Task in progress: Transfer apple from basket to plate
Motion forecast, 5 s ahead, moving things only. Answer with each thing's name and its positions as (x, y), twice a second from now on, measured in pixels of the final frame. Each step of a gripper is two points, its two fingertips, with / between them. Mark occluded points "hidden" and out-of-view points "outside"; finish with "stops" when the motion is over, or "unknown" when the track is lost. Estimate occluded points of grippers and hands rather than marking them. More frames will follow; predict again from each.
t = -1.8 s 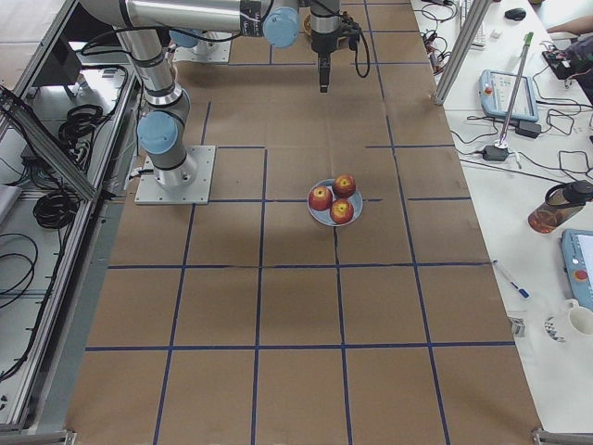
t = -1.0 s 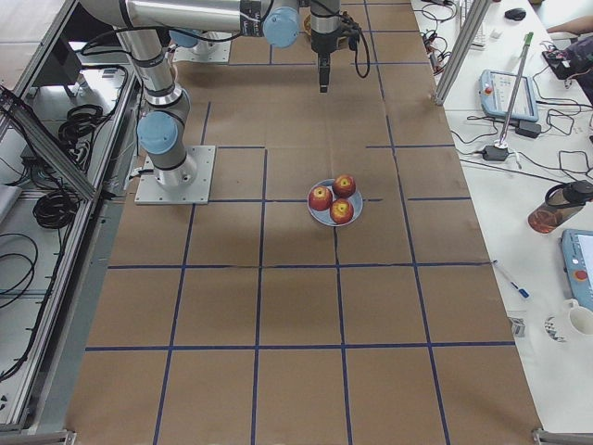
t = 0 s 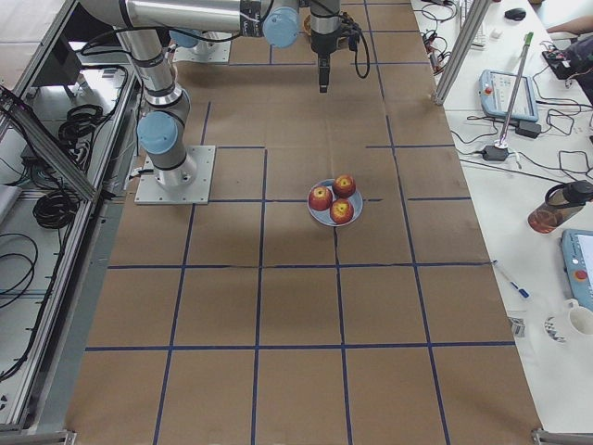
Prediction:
robot's left gripper: outside/(314, 1) outside outside outside/(325, 7) (337, 6)/(329, 15) (333, 16)/(325, 26) (331, 24)/(324, 34) (330, 30)/(324, 37) (332, 25)/(328, 31) (334, 31)/(332, 38) (328, 63)/(328, 70)

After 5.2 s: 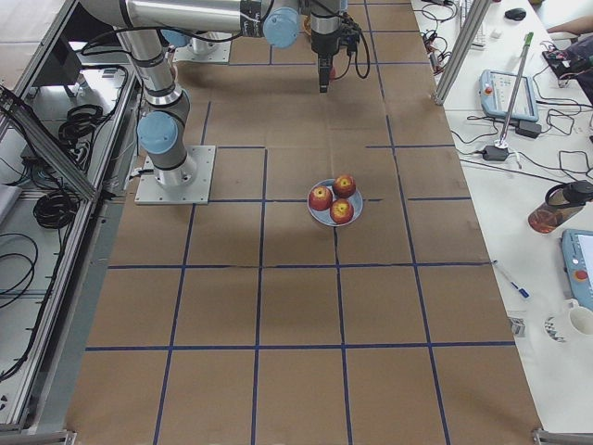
red-yellow apple: (328, 72) (325, 91) stops
robot's left gripper: (327, 75)/(326, 83) (324, 93)/(323, 100) (323, 94)/(322, 102) (325, 86)/(323, 100) (327, 48)/(324, 61) outside/(314, 3) outside outside outside outside outside
robot's right gripper: (323, 74)/(323, 92) (323, 74)/(323, 92) (323, 74)/(323, 92) (323, 74)/(323, 92) (323, 74)/(323, 92) (322, 71)/(322, 89) (323, 61)/(323, 79) (324, 59)/(324, 75) (327, 71)/(327, 86) (323, 89)/(323, 104) (324, 94)/(324, 106)

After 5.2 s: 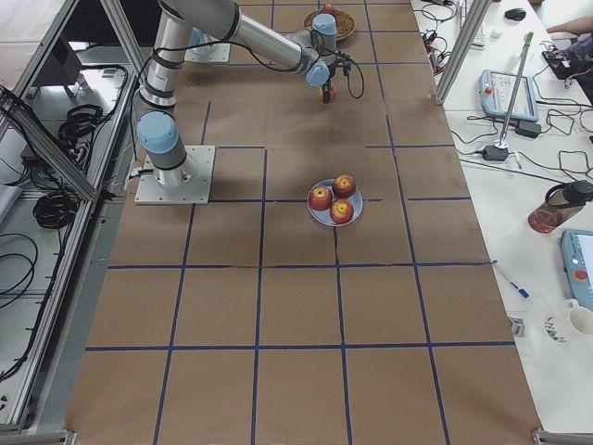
red-yellow apple: (327, 94) (334, 111) (341, 129) (342, 148) (340, 167) (338, 186) stops
robot's right gripper: (326, 94)/(326, 104) (337, 90)/(338, 100) (341, 122)/(344, 133) (336, 168)/(342, 181) (333, 184)/(340, 198) (334, 185)/(341, 199) (335, 176)/(345, 197) (342, 146)/(353, 165) (333, 98)/(339, 118) (319, 73)/(321, 92) (319, 72)/(321, 91)

